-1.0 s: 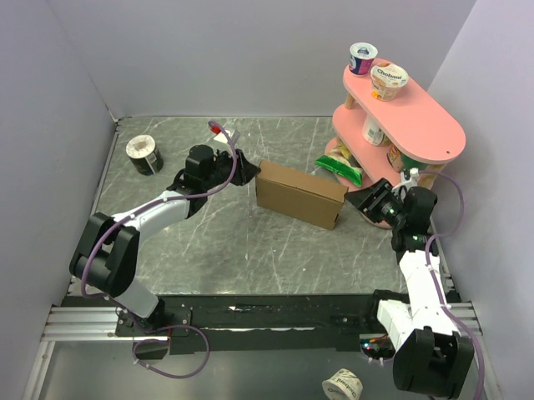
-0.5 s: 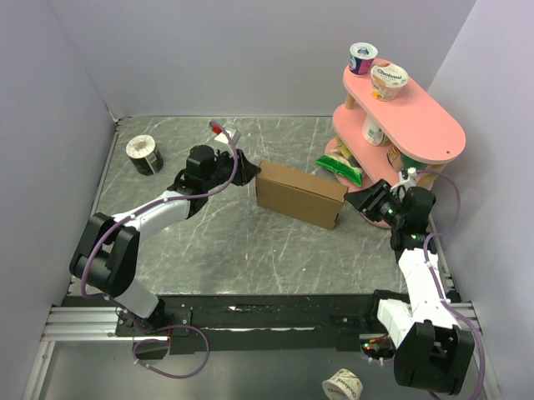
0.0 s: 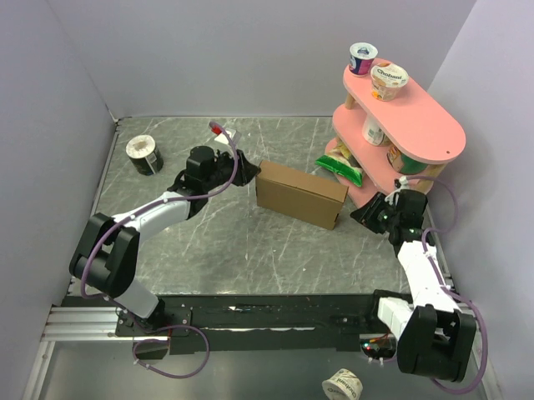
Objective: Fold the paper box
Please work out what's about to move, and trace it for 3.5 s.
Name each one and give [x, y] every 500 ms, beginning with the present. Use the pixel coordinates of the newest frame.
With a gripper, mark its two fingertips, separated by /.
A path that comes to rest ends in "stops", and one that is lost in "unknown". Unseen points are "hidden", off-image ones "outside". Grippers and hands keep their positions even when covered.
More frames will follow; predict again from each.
brown cardboard box: [300, 194] [300, 194] [300, 194] [300, 194] [300, 193] [300, 192] [297, 193] [286, 189]
robot's left gripper: [255, 170]/[260, 172] [256, 170]/[260, 172] [256, 170]/[260, 172] [256, 170]/[260, 172] [256, 172]/[260, 174] [255, 176]/[258, 177] [248, 192]/[253, 194] [224, 232]/[243, 232]
robot's right gripper: [352, 213]/[357, 217] [349, 199]/[359, 207] [345, 196]/[354, 204] [344, 196]/[349, 200] [345, 194]/[347, 196] [345, 194]/[348, 196] [342, 198]/[343, 199] [319, 240]/[331, 245]

